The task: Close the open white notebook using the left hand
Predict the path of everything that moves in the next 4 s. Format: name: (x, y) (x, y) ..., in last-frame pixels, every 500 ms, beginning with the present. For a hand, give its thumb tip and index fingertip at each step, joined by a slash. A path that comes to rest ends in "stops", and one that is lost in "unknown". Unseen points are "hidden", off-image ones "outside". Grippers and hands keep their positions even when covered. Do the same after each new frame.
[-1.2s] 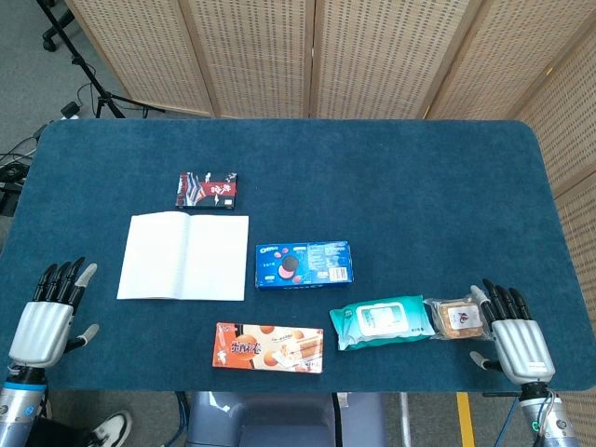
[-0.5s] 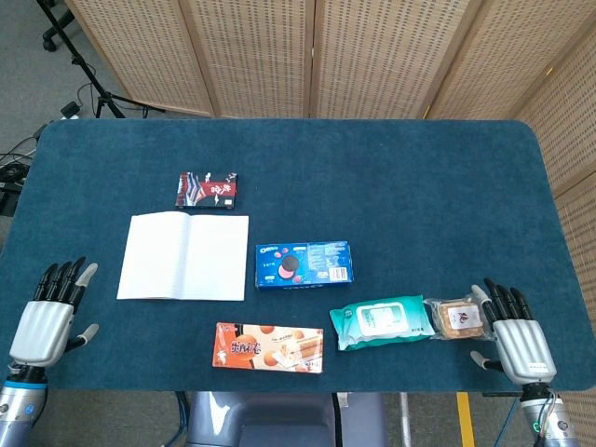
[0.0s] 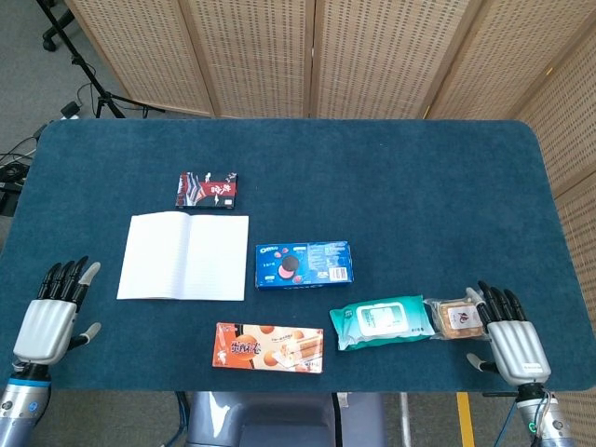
white notebook: (184, 256) (184, 256) (184, 256) (184, 256) (184, 256) (186, 255) (190, 251) (196, 245) (201, 242)
left robot hand: (99, 325)/(98, 264) (110, 314)/(115, 254) (124, 307)/(133, 249) (133, 304)/(142, 247) (138, 301)/(147, 246) (141, 298)/(152, 245) (145, 292)/(157, 243) (154, 282)/(168, 238) (163, 275)/(177, 233)

